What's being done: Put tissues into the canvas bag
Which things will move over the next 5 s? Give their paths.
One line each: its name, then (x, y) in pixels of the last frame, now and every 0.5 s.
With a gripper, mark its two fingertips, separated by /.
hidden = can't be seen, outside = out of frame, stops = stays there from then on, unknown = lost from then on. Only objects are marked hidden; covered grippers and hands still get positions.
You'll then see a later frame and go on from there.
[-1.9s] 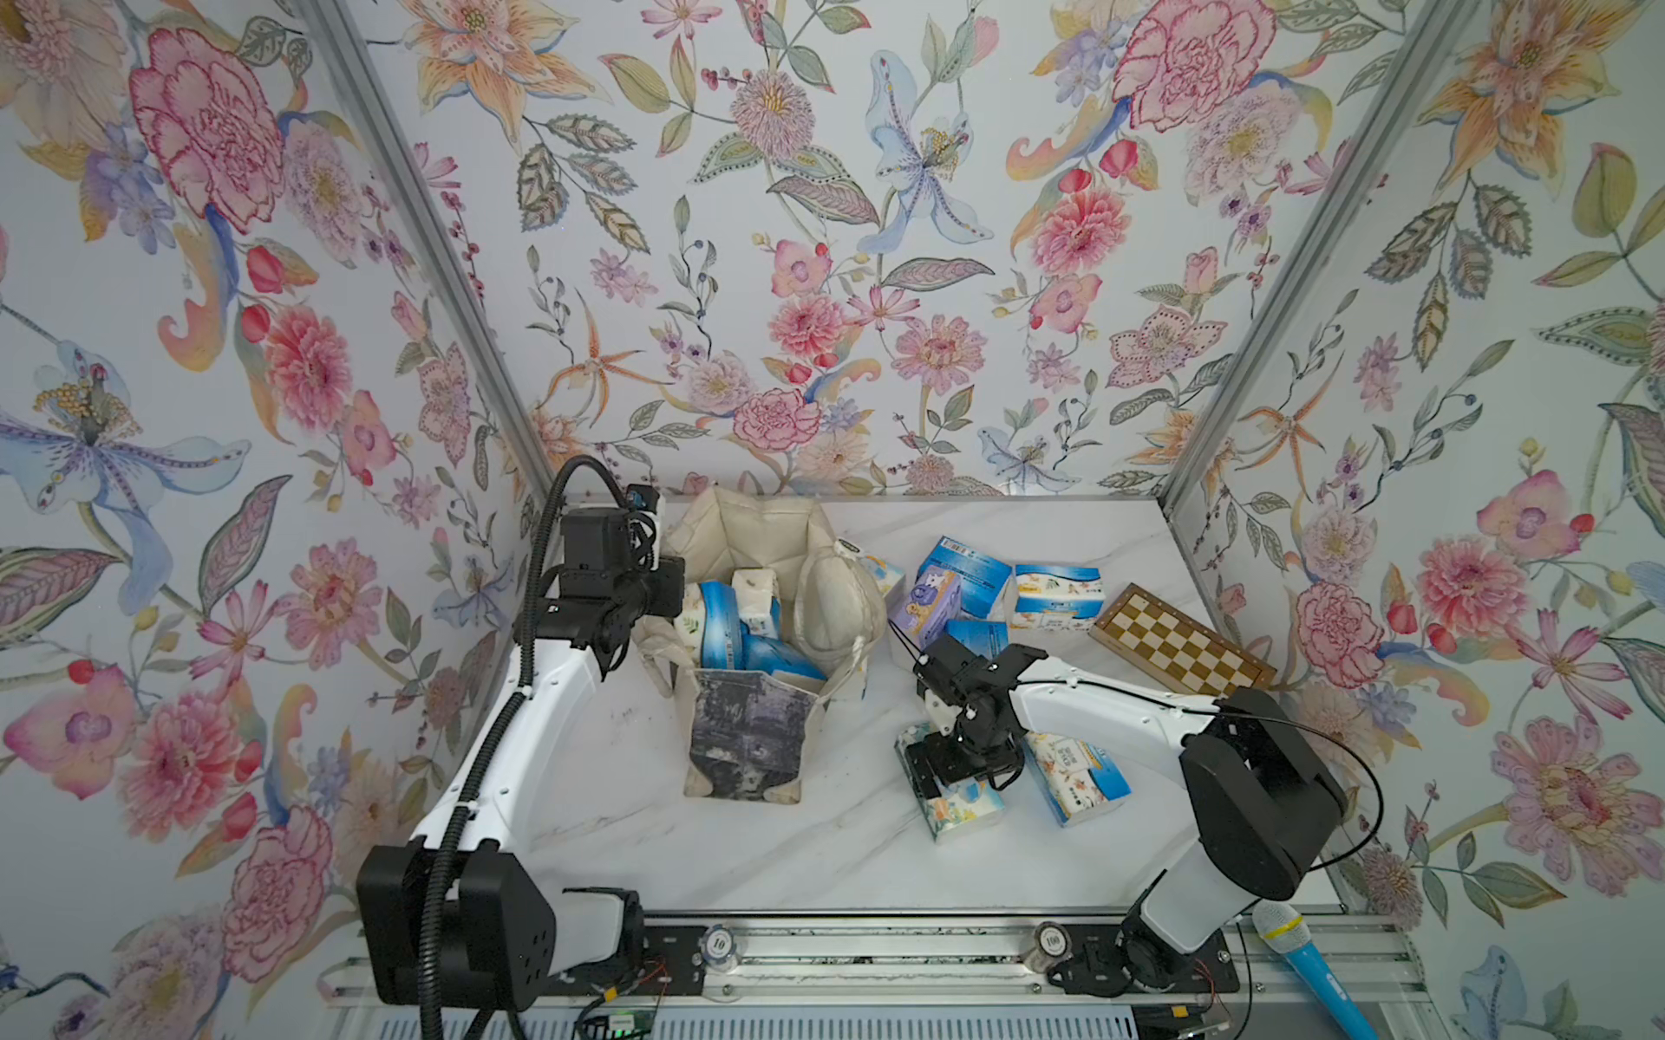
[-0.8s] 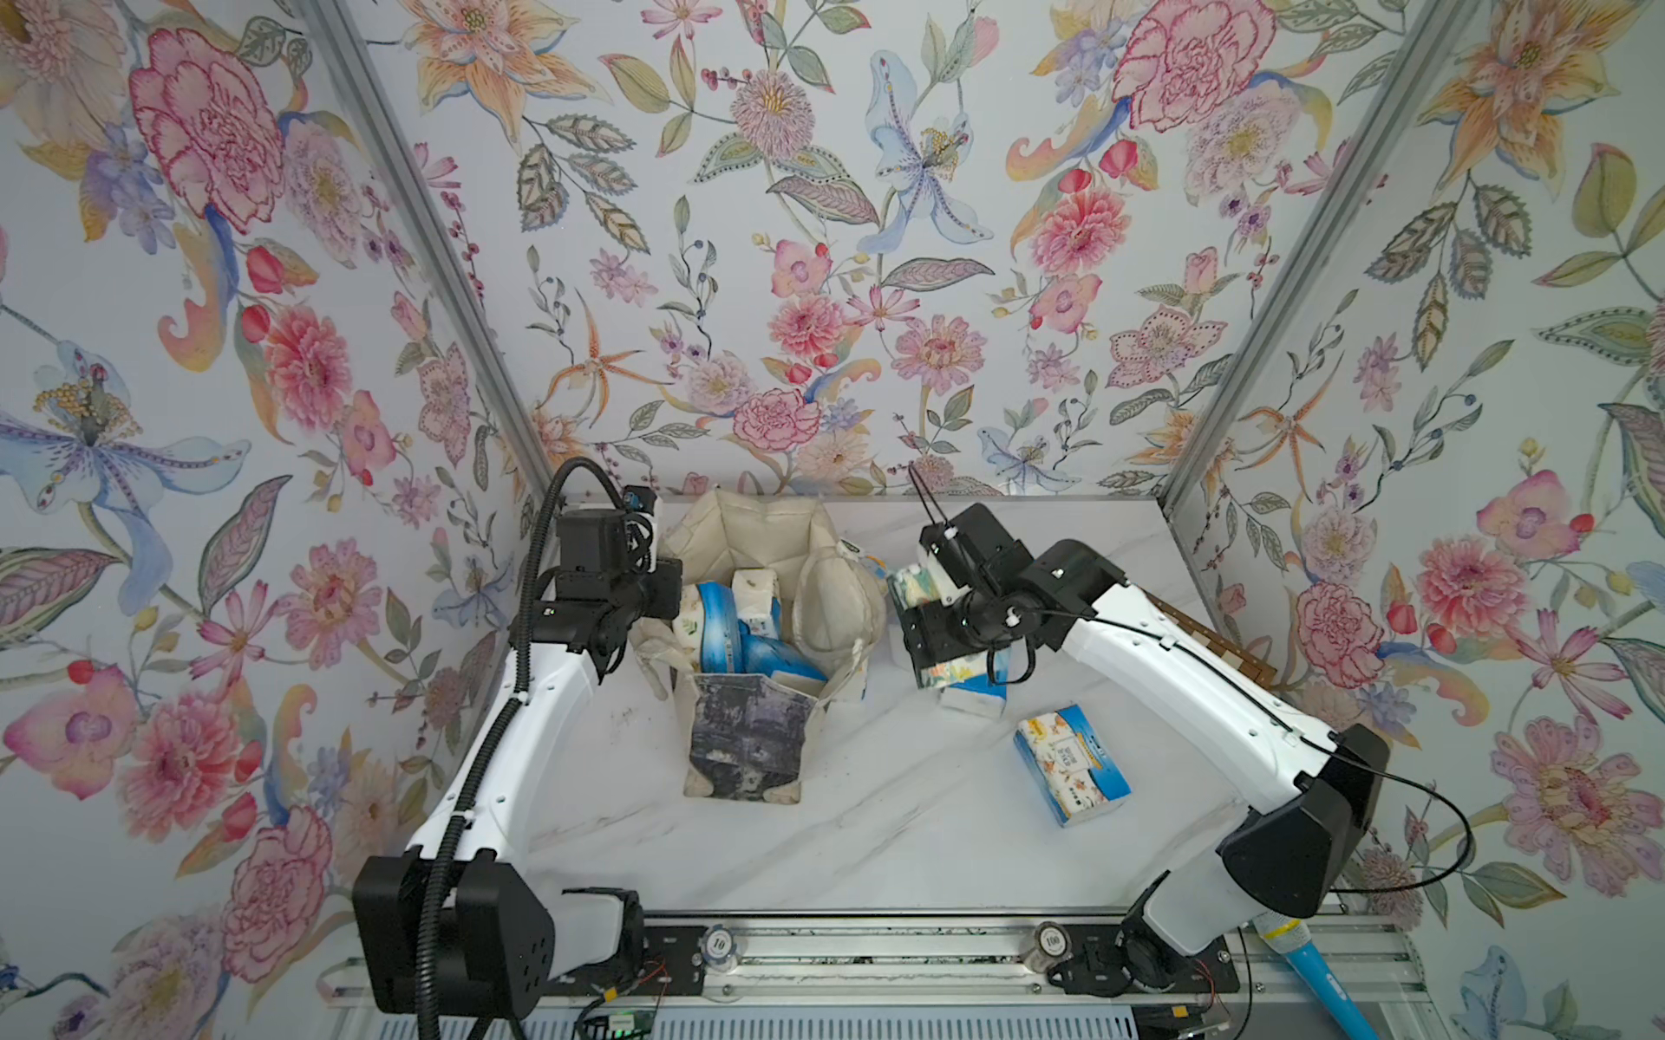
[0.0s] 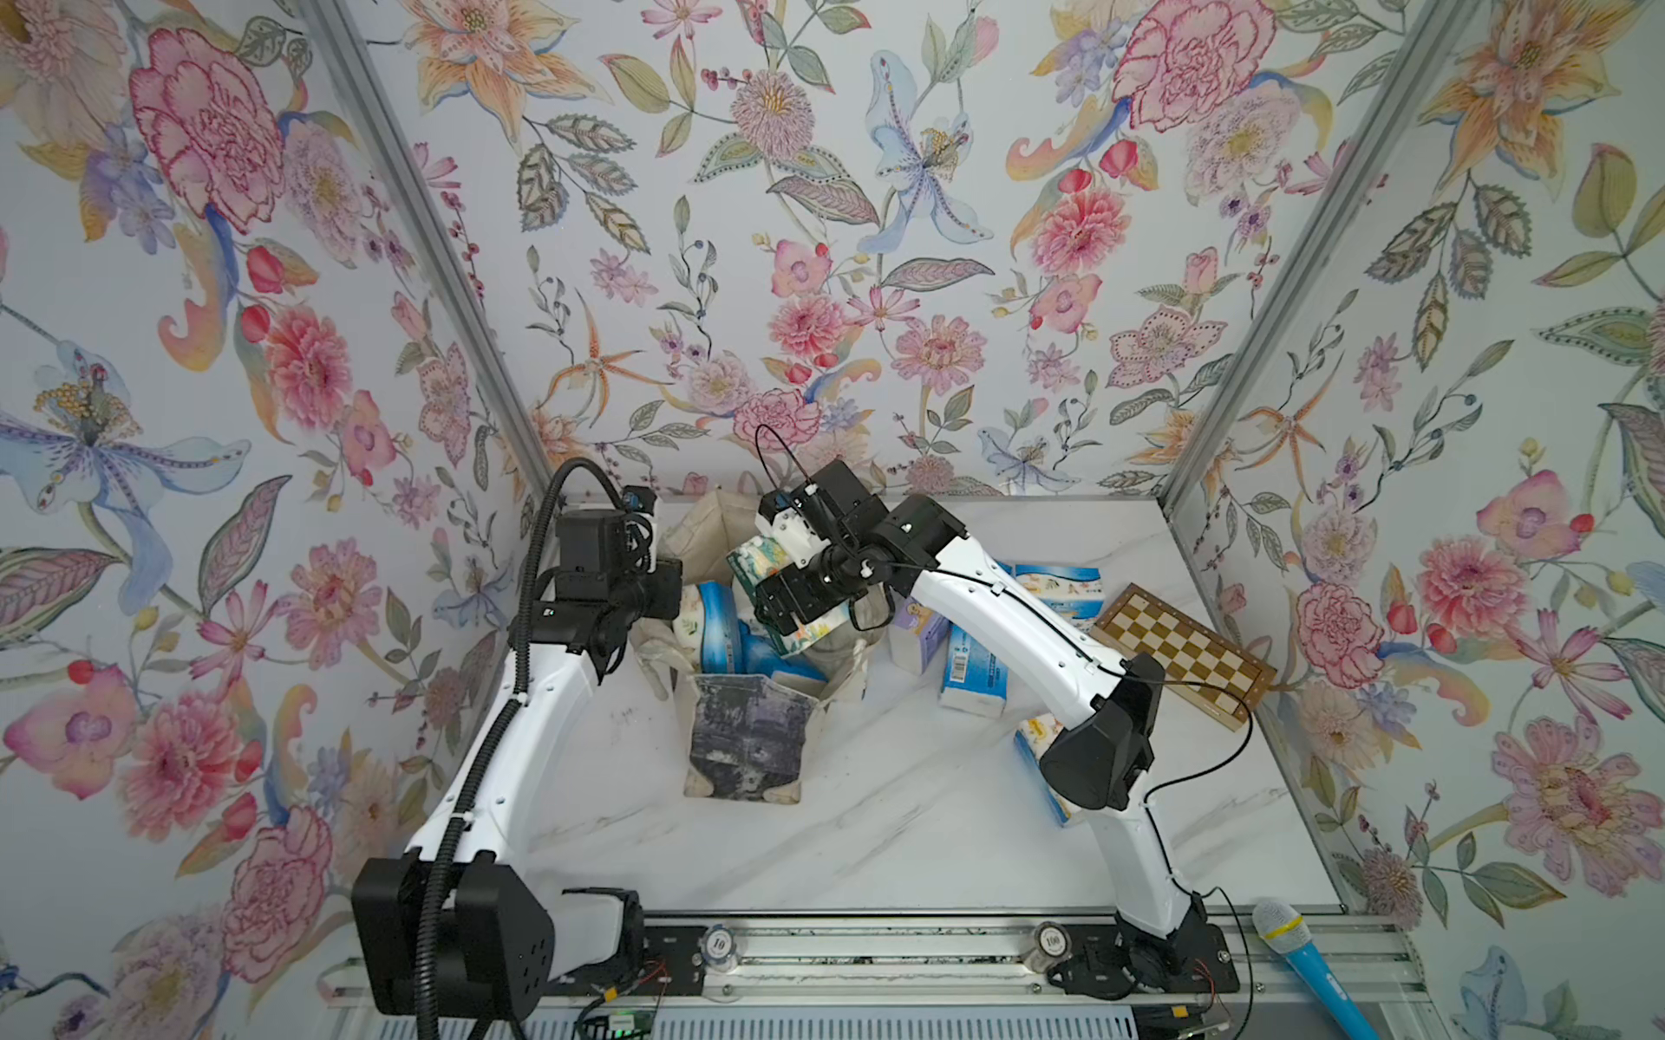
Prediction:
blue, white and orange tissue pack: (1069, 764) (1069, 764) (1069, 764) (1069, 764) (1069, 764) (1069, 764) (1064, 761) (1053, 747) (1053, 749) (1049, 668) (952, 538)
robot's right gripper: (759, 616)/(809, 586) (750, 608)/(805, 575) (828, 543)/(892, 510) (1005, 673)/(1078, 667) (1045, 747)/(1119, 755) (1043, 762)/(1115, 771) (1035, 761)/(1105, 772) (1015, 723)/(1080, 740) (1014, 732)/(1079, 751) (1024, 725)/(1081, 741) (931, 518)/(990, 514)

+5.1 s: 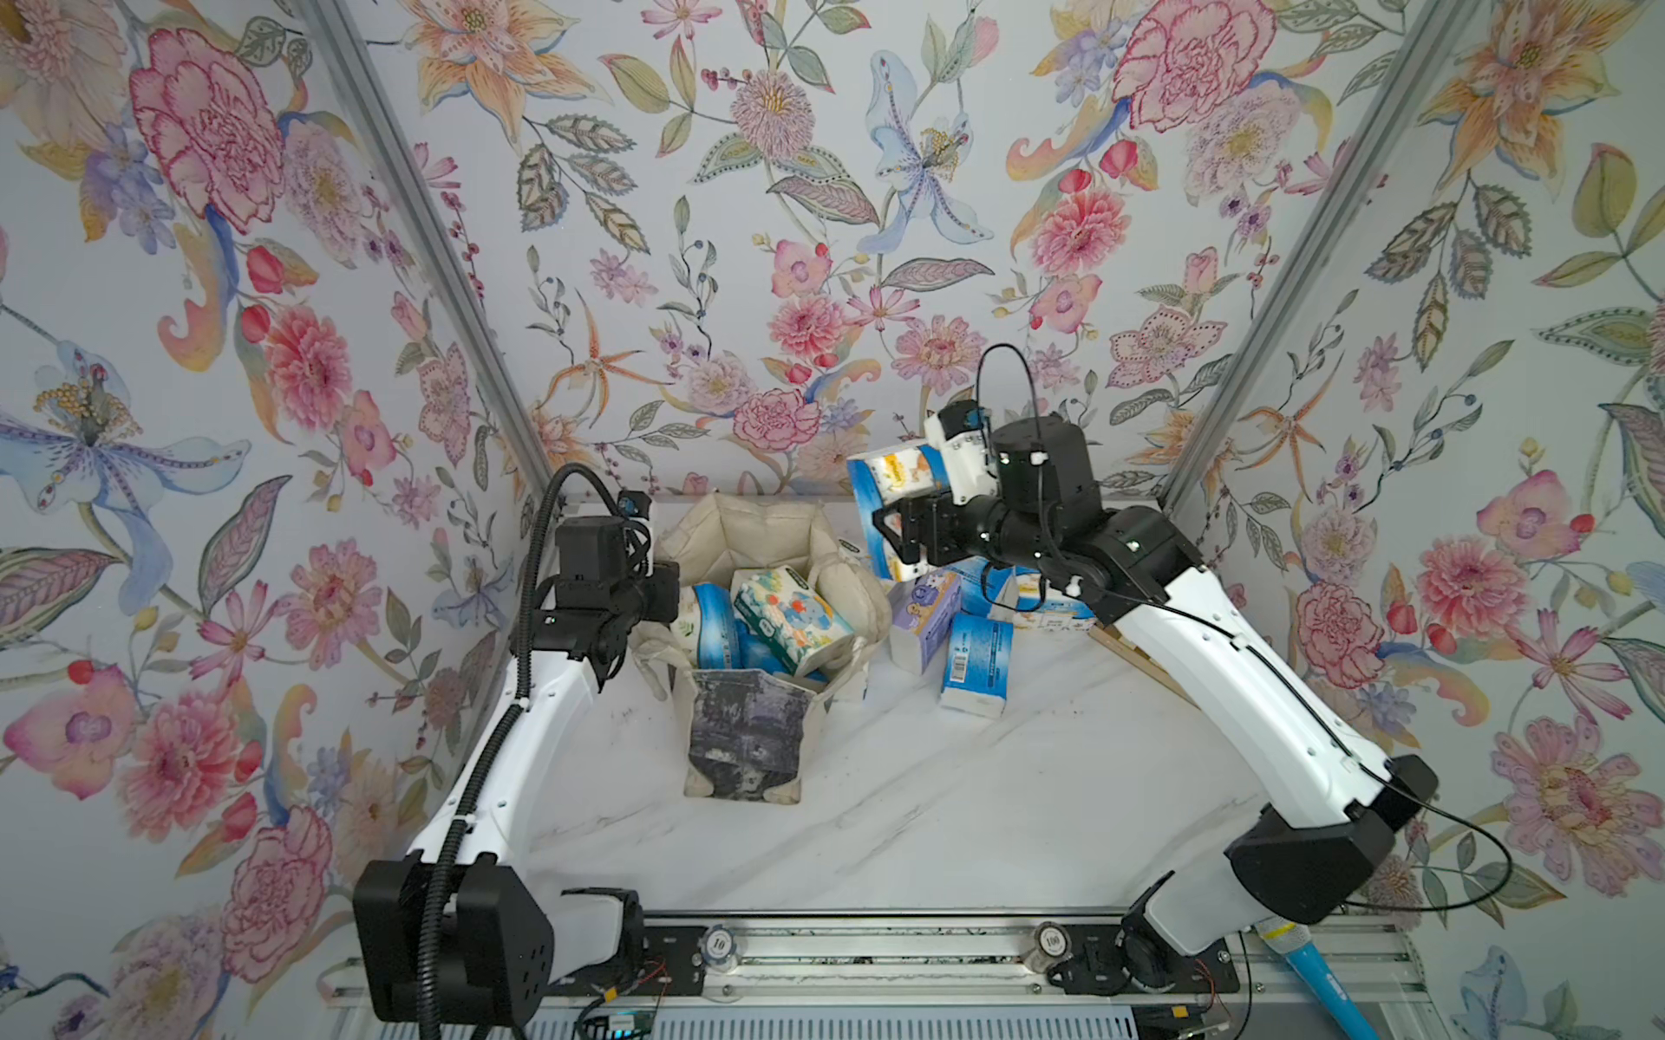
blue, white and orange tissue pack: (905, 507) (747, 593) (773, 653) stops
blue tissue pack: (976, 666) (976, 666) (976, 666) (976, 666) (976, 666) (976, 666) (976, 666) (974, 668) (975, 666) (988, 664) (938, 569)
robot's right gripper: (876, 518)/(931, 505) (736, 614)/(778, 585) (752, 692)/(790, 657) (749, 685)/(793, 642) (773, 598)/(824, 564) (955, 557)/(1019, 560) (956, 640)/(1020, 646) (947, 658)/(1008, 666) (946, 666)/(1006, 674) (965, 675)/(1015, 678) (949, 586)/(1001, 581)

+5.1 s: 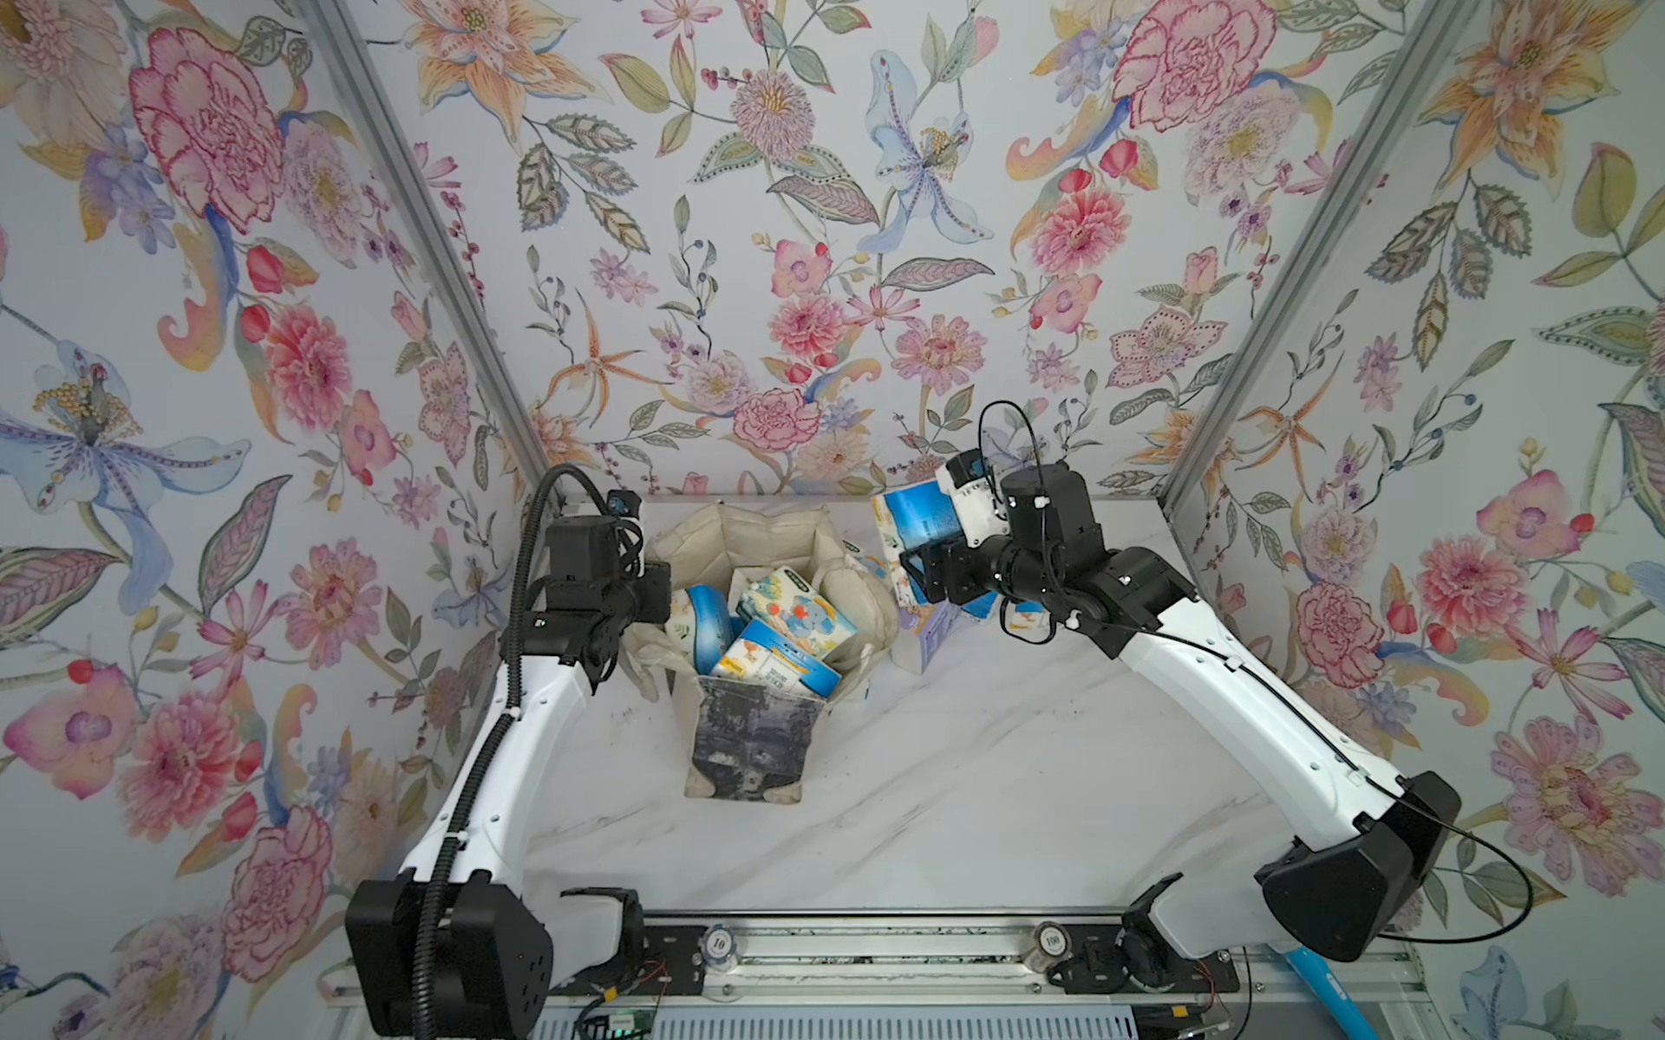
beige canvas bag: (760, 645) (760, 645) (760, 645) (760, 645) (760, 645) (760, 645) (760, 645) (761, 645) (741, 631) stops
blue, white and orange tissue pack: (775, 663) (775, 663) (775, 664) (774, 668) (773, 671) (773, 671) (773, 671) (775, 673) (753, 697) stops
blue tissue pack: (921, 538) (798, 562) (750, 588) (745, 591) (734, 595) (744, 586) (752, 580) (755, 581) (746, 582) (740, 592) (740, 594)
robot's left gripper: (649, 571)/(650, 571) (650, 571)/(651, 571) (655, 568)/(655, 568) (657, 567)/(658, 567) (657, 567)/(657, 567) (656, 566)/(657, 566) (656, 566)/(657, 566) (658, 565)/(658, 565) (673, 550)/(674, 550) (649, 533)/(650, 533) (641, 539)/(641, 539)
robot's right gripper: (904, 559)/(955, 540) (769, 578)/(801, 535) (749, 619)/(779, 576) (743, 613)/(776, 570) (724, 621)/(759, 571) (726, 599)/(762, 545) (846, 571)/(884, 540) (876, 600)/(888, 592) (821, 598)/(822, 597) (820, 584)/(821, 583) (806, 598)/(807, 598)

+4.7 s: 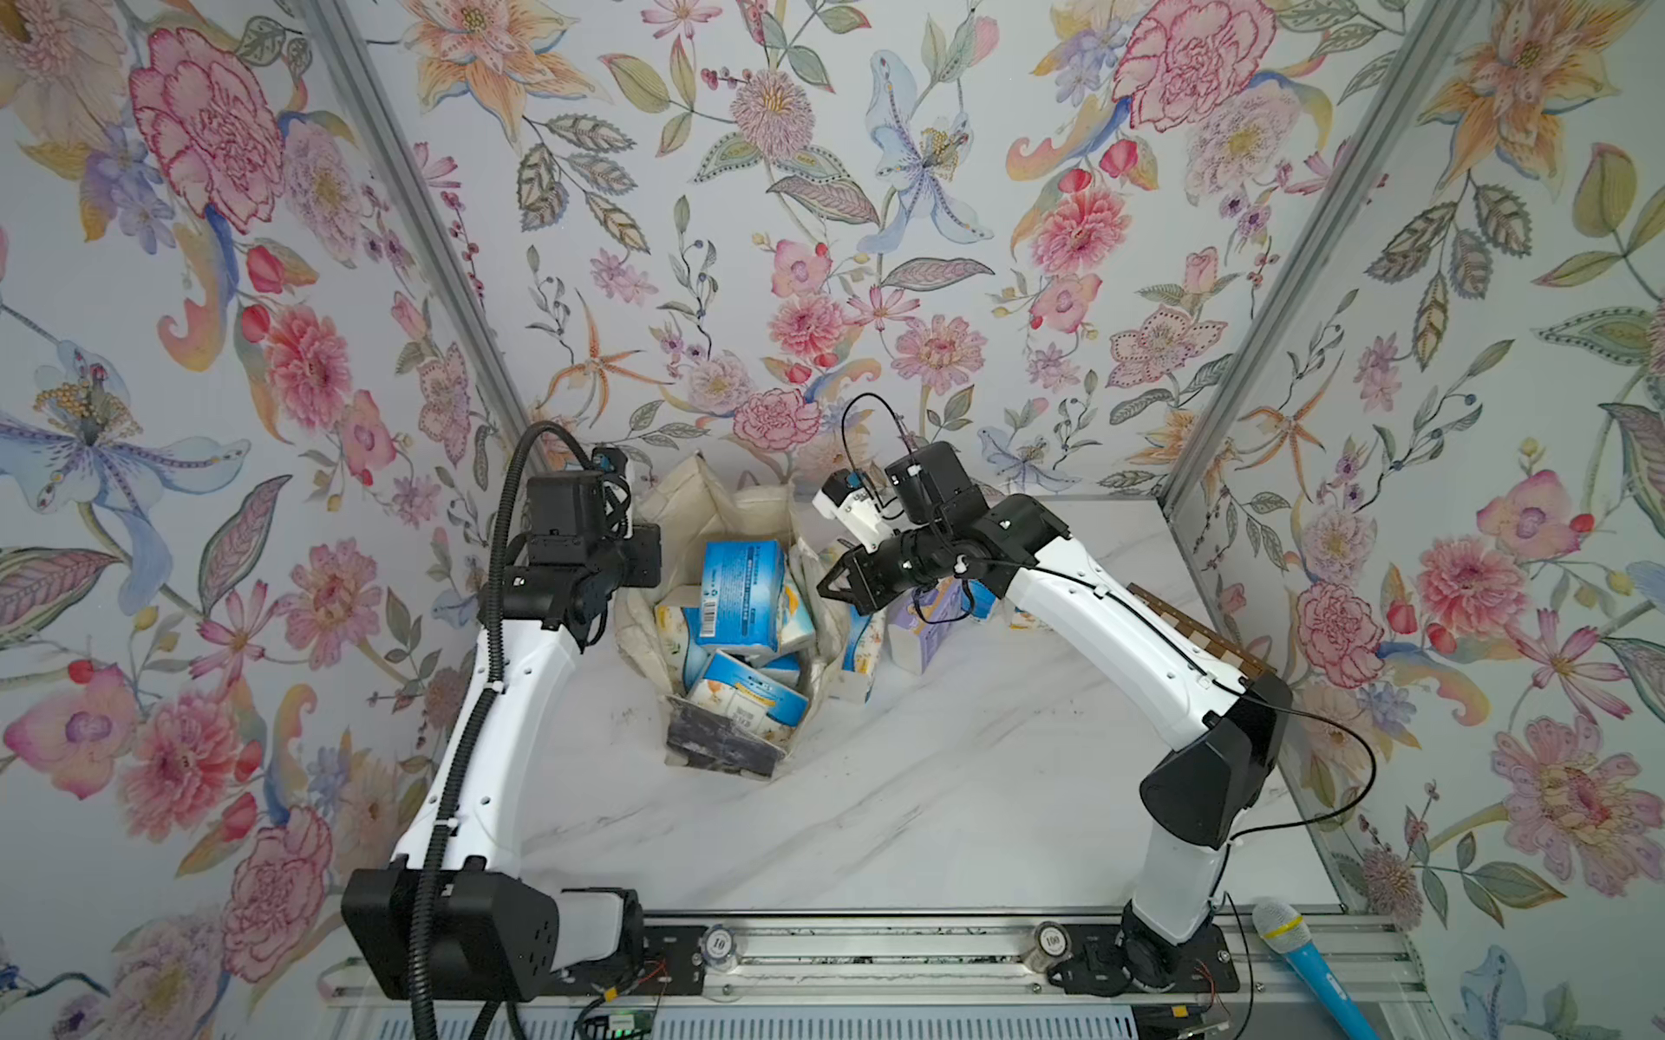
beige canvas bag: (728, 616) (736, 623) (738, 630) (728, 634) (746, 635) stops
blue and white tissue pack: (1054, 595) (1054, 595) (1054, 595) (1054, 595) (1054, 595) (1054, 595) (1054, 595) (1052, 597) (1032, 613) (995, 637) (978, 637)
robot's right gripper: (820, 591)/(821, 591) (819, 587)/(820, 586) (867, 576)/(869, 576) (824, 581)/(825, 580) (832, 571)/(838, 568) (922, 519)/(968, 515) (1032, 535)/(1082, 543) (1069, 535)/(1115, 554) (1043, 586)/(1087, 607) (995, 622)/(1035, 646) (989, 604)/(1036, 617)

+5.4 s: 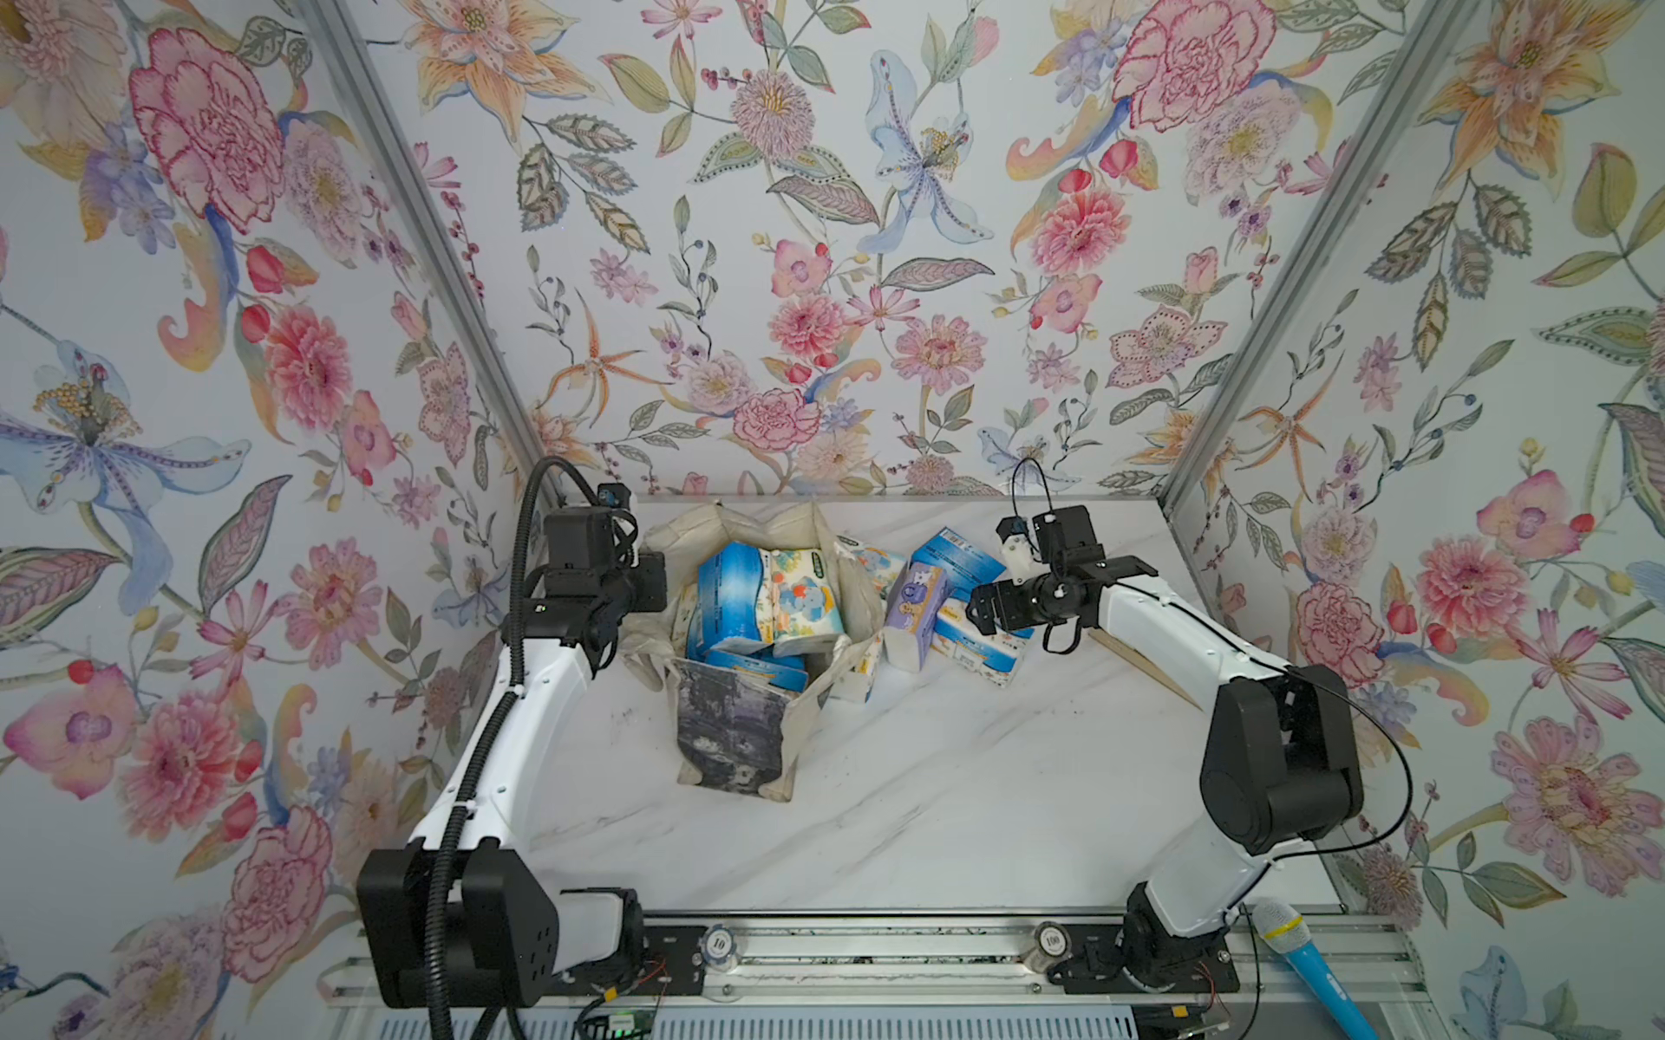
blue and white tissue pack: (978, 637) (978, 640) (978, 644) (963, 596) (905, 537) (820, 579) (789, 600) (795, 608) stops
robot's right gripper: (968, 614)/(1023, 603) (955, 630)/(1003, 613) (960, 660)/(1005, 644) (982, 651)/(1009, 643) (863, 522)/(891, 496) (773, 607)/(794, 585) (793, 605)/(820, 580) (814, 584)/(839, 557) (767, 627)/(809, 569) (811, 520)/(864, 485) (954, 504)/(1008, 501)

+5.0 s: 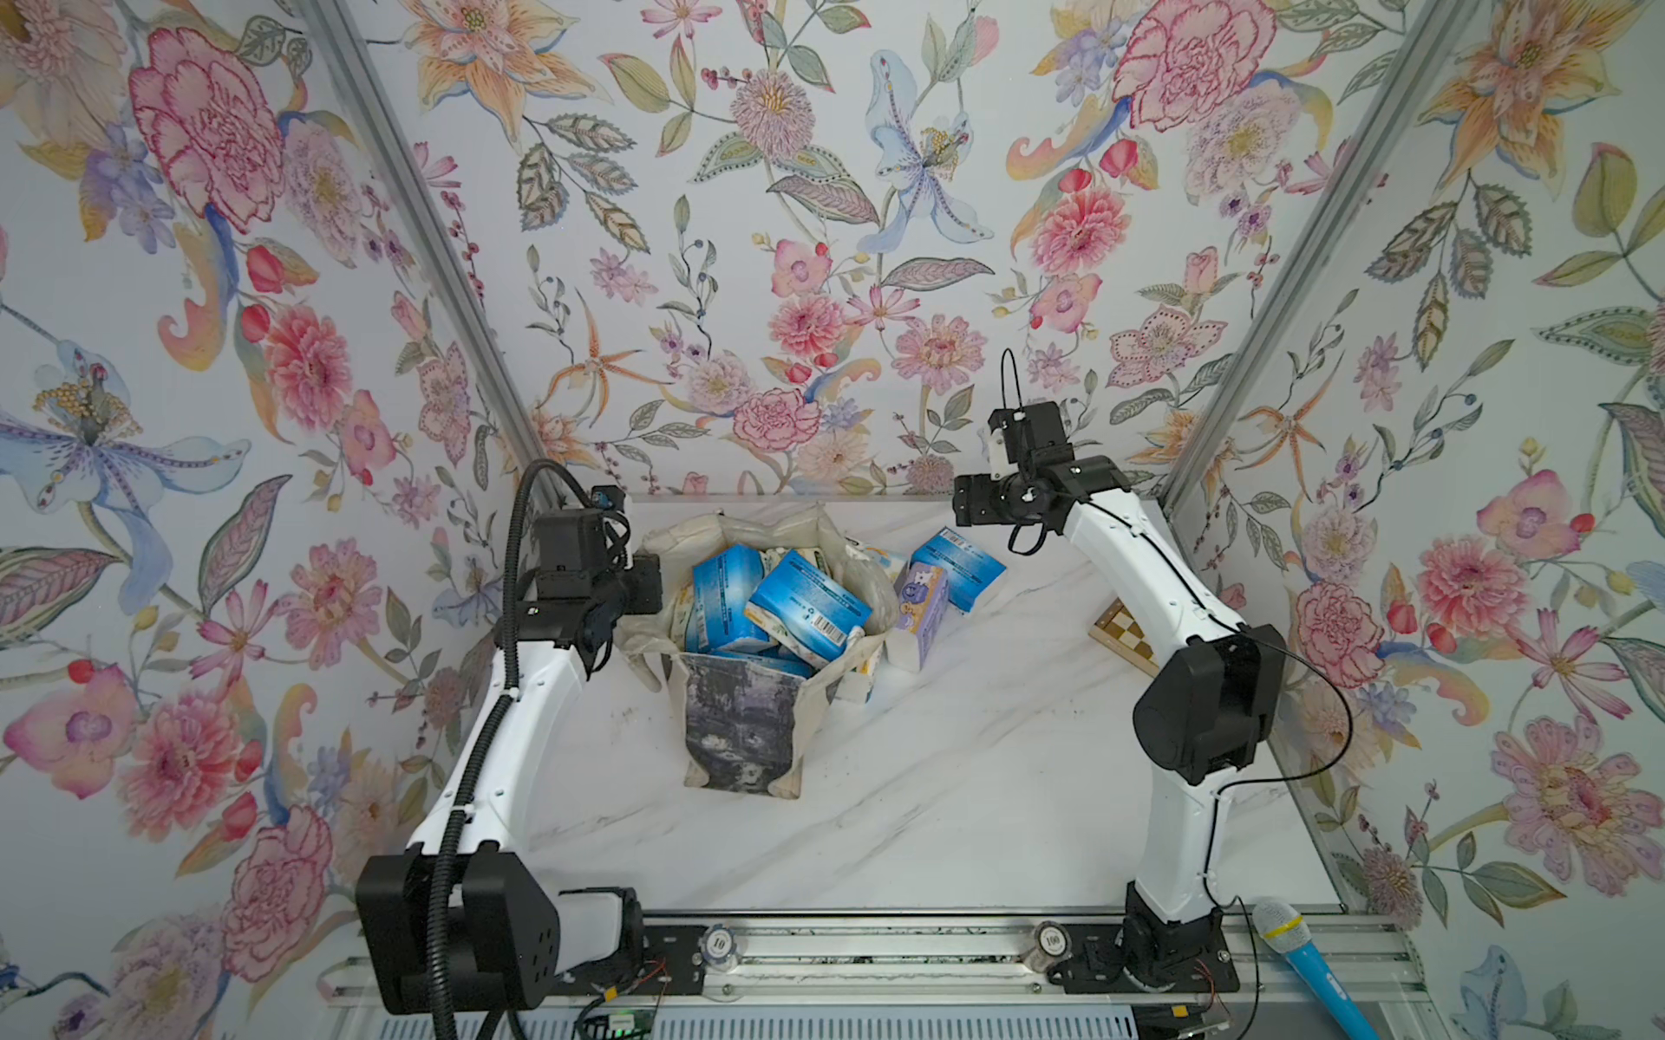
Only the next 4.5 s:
blue tissue pack: (957, 567) (957, 571) (967, 589) (997, 632) (1002, 646) (1000, 645) (991, 645) (978, 645) (978, 647) (991, 624)
purple tissue pack: (913, 611) (914, 612) (916, 621) (918, 649) (918, 660) (918, 660) (914, 662) stops
robot's right gripper: (954, 504)/(1008, 501) (935, 510)/(986, 511) (934, 551)/(982, 553) (959, 602)/(1009, 607) (991, 600)/(1046, 609) (993, 640)/(1046, 635) (982, 648)/(1027, 642) (966, 670)/(1011, 655) (955, 672)/(1005, 653) (978, 648)/(1025, 635)

